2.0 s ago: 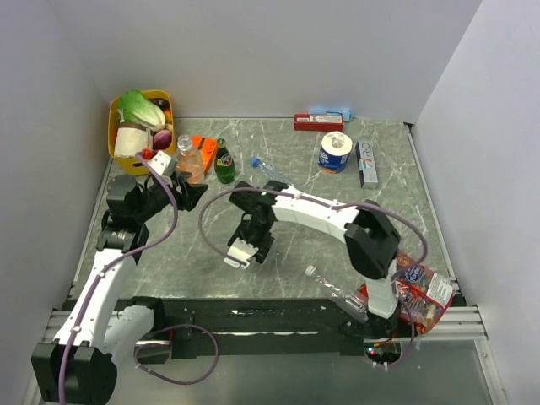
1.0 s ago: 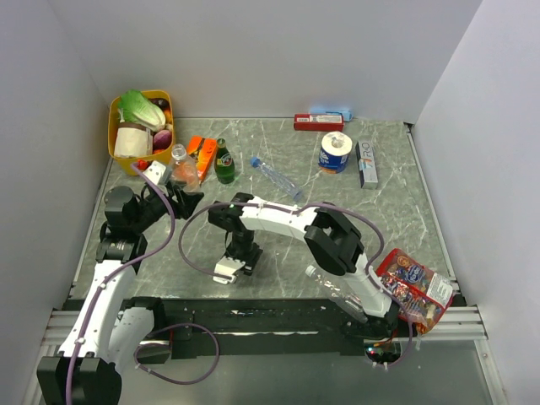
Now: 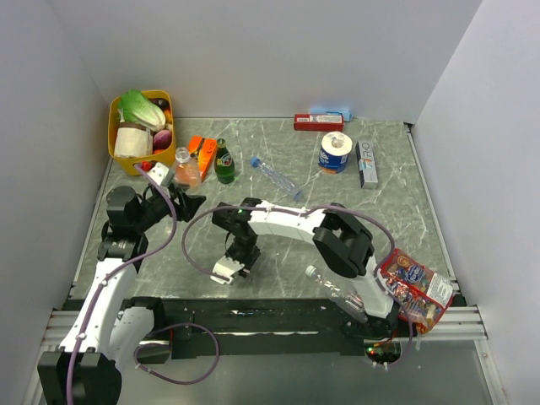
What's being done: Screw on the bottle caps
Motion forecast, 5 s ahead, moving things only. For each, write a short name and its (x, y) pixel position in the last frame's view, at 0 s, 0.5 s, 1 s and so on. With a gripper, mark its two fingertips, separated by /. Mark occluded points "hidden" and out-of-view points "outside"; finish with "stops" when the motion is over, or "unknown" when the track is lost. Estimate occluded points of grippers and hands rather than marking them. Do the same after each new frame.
small clear plastic bottle: (187, 171) (204, 182) (228, 217) (233, 224) (233, 223) (233, 222) (234, 217) (233, 212) (233, 214) (232, 223) (232, 224)
white and blue bottle cap: hidden hidden hidden hidden hidden hidden hidden hidden (254, 196) (256, 214) (255, 220)
robot's left gripper: (190, 187)/(205, 197) (213, 191)/(221, 206) (246, 226)/(245, 246) (247, 223)/(248, 242) (248, 222)/(248, 242) (248, 220)/(248, 240) (244, 214)/(249, 233) (238, 208)/(246, 225) (239, 209)/(246, 227) (242, 223)/(243, 243) (245, 221)/(245, 241)
robot's right gripper: (247, 269)/(239, 265) (281, 211)/(276, 202) (278, 212)/(273, 201) (272, 230)/(266, 220) (268, 224)/(262, 213) (264, 224)/(258, 214) (258, 210)/(256, 199) (248, 200)/(252, 188) (269, 202)/(273, 169) (279, 225)/(264, 199) (271, 232)/(255, 215)

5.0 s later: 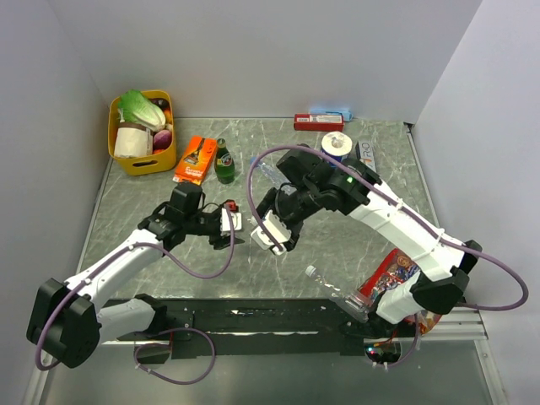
small clear plastic bottle: (232, 224) (234, 224) (233, 203) (233, 197) (237, 213) (238, 220) (237, 212) (237, 197) (238, 214) (236, 228) (236, 226)
white and blue bottle cap: (255, 220) hidden hidden (251, 175) (260, 203) (262, 214) hidden hidden (262, 211) (262, 224) hidden
robot's left gripper: (244, 221)/(245, 241) (246, 220)/(246, 240) (236, 201)/(245, 218) (231, 196)/(243, 209) (244, 221)/(246, 239) (249, 222)/(248, 242) (249, 220)/(248, 240) (235, 195)/(248, 209) (236, 205)/(244, 222) (240, 228)/(239, 247) (242, 227)/(240, 247)
robot's right gripper: (271, 232)/(255, 215) (264, 226)/(256, 218) (252, 194)/(252, 184) (251, 186)/(261, 169) (286, 215)/(280, 190) (270, 228)/(260, 210) (264, 224)/(258, 214) (249, 177)/(254, 172) (284, 178)/(288, 154) (275, 233)/(264, 210) (264, 231)/(255, 218)

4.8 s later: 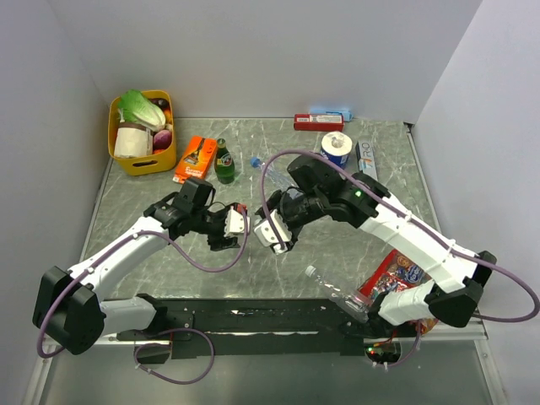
small clear plastic bottle: (236, 227) (236, 224) (240, 192) (244, 210) (246, 215) (246, 215) (246, 206) (247, 199) (246, 210) (245, 216) (245, 203)
white and blue bottle cap: hidden hidden hidden (273, 215) (273, 216) (273, 217) (272, 201) (271, 188) (273, 203) (272, 212) hidden
robot's left gripper: (242, 227)/(240, 246) (242, 225)/(241, 245) (237, 196)/(248, 211) (246, 212)/(246, 231) (244, 217)/(241, 237) (246, 217)/(242, 236) (249, 210)/(247, 230) (235, 184)/(244, 202) (243, 206)/(245, 226) (246, 210)/(245, 230) (240, 203)/(245, 222)
robot's right gripper: (267, 233)/(256, 215) (262, 226)/(258, 219) (258, 178)/(267, 170) (291, 203)/(288, 181) (282, 227)/(272, 210) (272, 224)/(265, 213) (274, 217)/(269, 206) (271, 189)/(275, 178) (287, 222)/(281, 195) (276, 221)/(269, 207) (267, 203)/(266, 193)

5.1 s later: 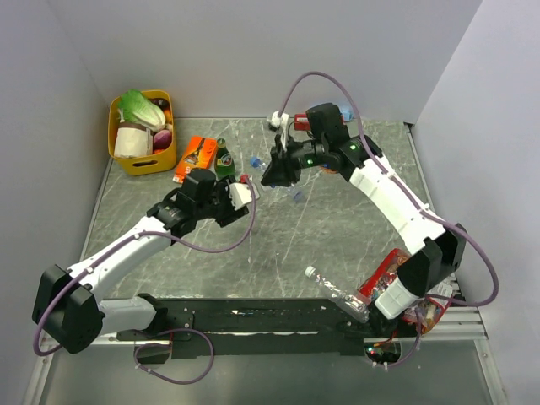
small clear plastic bottle: (246, 197) (248, 194) (252, 189) (256, 181) (295, 184) (315, 184) (326, 185) hidden hidden (337, 180) hidden
white and blue bottle cap: hidden (269, 176) hidden (268, 159) (303, 165) (317, 171) (324, 175) hidden hidden (338, 171) hidden
robot's left gripper: (234, 193)/(242, 211) (239, 193)/(248, 210) (251, 196)/(259, 213) (253, 190)/(263, 207) (234, 207)/(250, 230) (230, 208)/(246, 230) (230, 208)/(246, 230) (231, 208)/(247, 230) (232, 208)/(247, 230) (233, 207)/(248, 230) (210, 191)/(231, 210)
robot's right gripper: (261, 183)/(263, 178) (275, 164)/(284, 151) (261, 174)/(270, 156) (261, 167)/(265, 159) (294, 167)/(299, 159) (312, 178)/(318, 171) (323, 177)/(329, 171) (325, 178)/(332, 172) (326, 178)/(339, 169) (325, 174)/(348, 159) (277, 138)/(290, 121)

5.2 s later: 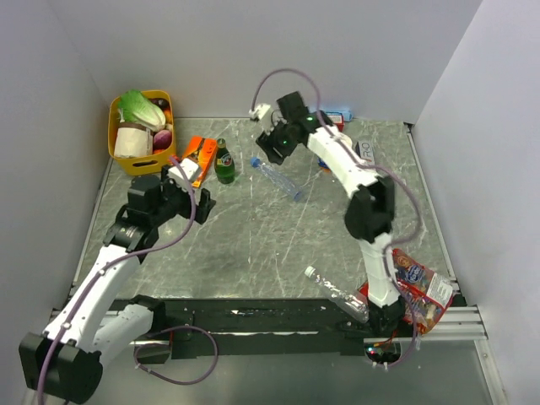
bluish bottle with blue cap: (277, 178) (277, 178) (277, 178) (277, 179) (273, 178) (265, 181) (259, 190) (256, 188) (253, 190) (246, 197) (238, 206)
robot's left gripper: (191, 186)/(216, 202) (187, 193)/(211, 207) (188, 194)/(212, 208) (189, 195)/(212, 208) (191, 188)/(215, 201) (208, 176)/(227, 185) (213, 168)/(229, 173) (215, 164)/(226, 167) (221, 164)/(226, 167) (223, 160)/(227, 165) (225, 177)/(231, 186)
robot's right gripper: (270, 161)/(279, 148) (269, 180)/(275, 168) (274, 181)/(279, 172) (276, 178)/(278, 174) (278, 179)/(278, 179) (270, 170)/(270, 170) (265, 185)/(265, 185) (263, 182)/(263, 182) (259, 185)/(259, 185) (257, 195)/(265, 174) (280, 193)/(290, 170)

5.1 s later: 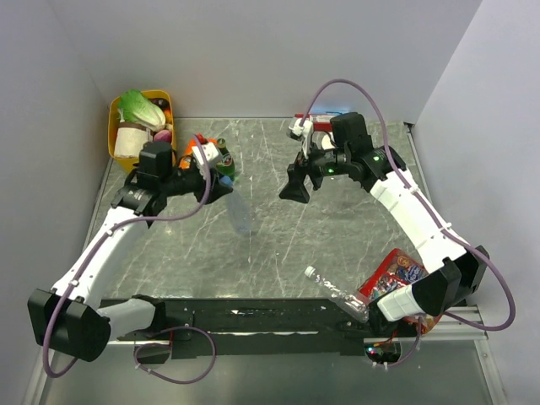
bluish bottle with blue cap: (236, 208) (229, 215) stops
robot's left gripper: (227, 179)/(232, 189) (225, 190)/(230, 200) (222, 189)/(231, 204) (220, 184)/(234, 207) (220, 183)/(235, 208) (220, 147)/(238, 174) (180, 120)/(209, 141) (162, 129)/(195, 147) (162, 133)/(194, 150) stops
robot's right gripper: (280, 194)/(290, 172) (280, 197)/(291, 175) (280, 197)/(290, 175) (279, 197)/(290, 175) (279, 197)/(289, 176) (285, 203)/(296, 180) (305, 272)/(312, 250) (302, 279)/(311, 258) (303, 278)/(312, 260) (304, 275)/(311, 263) (305, 265)/(306, 263)

